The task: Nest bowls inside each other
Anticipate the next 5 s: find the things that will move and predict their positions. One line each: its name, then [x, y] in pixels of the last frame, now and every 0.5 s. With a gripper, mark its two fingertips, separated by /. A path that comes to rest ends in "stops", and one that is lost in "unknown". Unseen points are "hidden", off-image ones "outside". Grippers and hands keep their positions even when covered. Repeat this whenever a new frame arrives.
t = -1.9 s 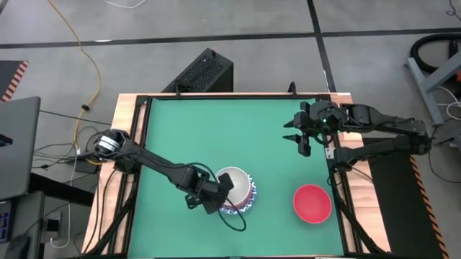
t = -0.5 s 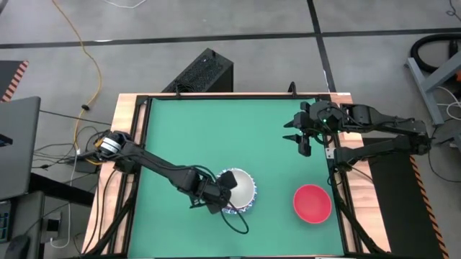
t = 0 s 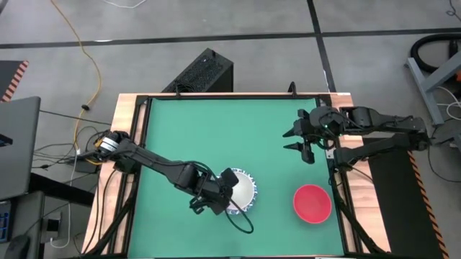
red bowl: [312, 204] [312, 204] [312, 204] [312, 204] [312, 204] [312, 204] [307, 204] [294, 193] [278, 178] [262, 160] [254, 153]
robot's left gripper: [227, 193]/[222, 198] [222, 196]/[222, 196] [219, 193]/[219, 193] [214, 200]/[214, 200] [212, 203]/[212, 203] [211, 205]/[211, 205] [211, 205]/[211, 205] [215, 181]/[215, 181] [202, 163]/[202, 163] [210, 141]/[210, 141] [214, 143]/[215, 148]
robot's right gripper: [283, 148]/[282, 137] [283, 151]/[283, 140] [297, 165]/[302, 157] [305, 181]/[310, 173] [309, 190]/[313, 181] [310, 187]/[313, 178] [310, 187]/[310, 185] [301, 187]/[301, 186] [284, 164]/[284, 164] [263, 142]/[263, 142] [250, 140]/[250, 140]

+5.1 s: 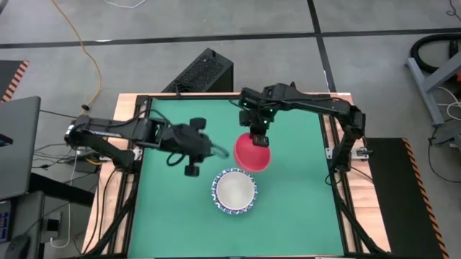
red bowl: [252, 152] [252, 161] [253, 171] [252, 176] [250, 176] [248, 174] [246, 173] [248, 177] [244, 176] [233, 149] [230, 138]
robot's left gripper: [215, 147]/[214, 153] [230, 166]/[226, 171] [234, 169]/[229, 172] [233, 170]/[228, 172] [232, 171]/[227, 172] [233, 170]/[228, 172] [228, 167]/[222, 169] [229, 171]/[224, 173] [227, 179]/[225, 180] [217, 158]/[216, 159] [217, 149]/[216, 150]
robot's right gripper: [250, 139]/[250, 139] [247, 147]/[247, 146] [246, 158]/[246, 157] [245, 161]/[245, 161] [244, 164]/[244, 164] [240, 161]/[240, 161] [238, 158]/[237, 157] [239, 161]/[239, 161] [234, 163]/[234, 163] [233, 131]/[233, 130] [235, 124]/[235, 124]

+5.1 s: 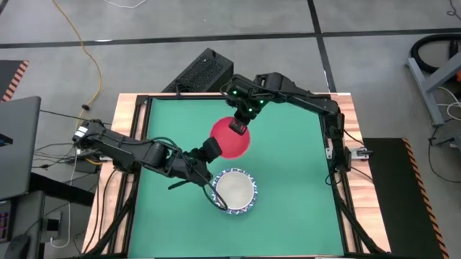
red bowl: [230, 137] [229, 135] [227, 134] [223, 135] [224, 151] [225, 167] [226, 180] [229, 183] [233, 174] [233, 173] [234, 182]
robot's left gripper: [217, 151]/[216, 151] [215, 143]/[214, 144] [213, 141]/[213, 141] [209, 141]/[209, 141] [209, 142]/[209, 142] [208, 171]/[208, 171] [209, 189]/[209, 189] [211, 193]/[211, 193] [217, 184]/[217, 184] [216, 181]/[216, 181] [216, 189]/[216, 189]
robot's right gripper: [235, 125]/[235, 125] [235, 126]/[235, 126] [233, 126]/[233, 125] [232, 132]/[233, 125] [243, 137]/[242, 126] [270, 132]/[269, 120] [304, 129]/[301, 114] [308, 152]/[303, 137] [314, 155]/[309, 142] stops

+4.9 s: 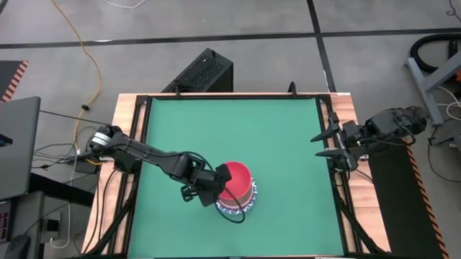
robot's left gripper: [215, 188]/[215, 188] [216, 191]/[216, 191] [217, 193]/[217, 193] [222, 190]/[219, 192] [221, 190]/[221, 190] [226, 187]/[226, 187] [226, 191]/[226, 191] [225, 190]/[225, 190] [225, 190]/[225, 190] [191, 173]/[191, 173] [158, 152]/[158, 152]
robot's right gripper: [312, 157]/[306, 144] [311, 158]/[306, 144] [311, 158]/[306, 144] [311, 158]/[306, 144] [311, 158]/[306, 144] [311, 158]/[306, 144] [307, 160]/[302, 147] [307, 161]/[302, 147] [306, 160]/[302, 146] [308, 157]/[304, 142] [320, 152]/[316, 137]

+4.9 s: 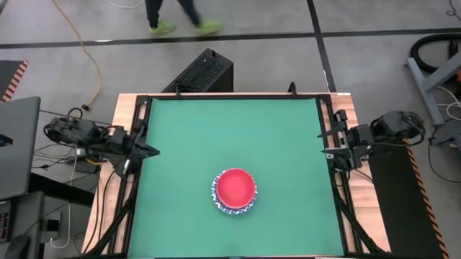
robot's left gripper: [161, 153]/[161, 153] [153, 145]/[153, 145] [166, 152]/[166, 152] [173, 158]/[173, 158] [174, 162]/[174, 162] [177, 166]/[177, 166] stops
robot's right gripper: [318, 153]/[313, 138] [323, 147]/[319, 133] [319, 147]/[316, 134] [309, 151]/[307, 138] [301, 156]/[299, 144] [293, 160]/[292, 149] stops

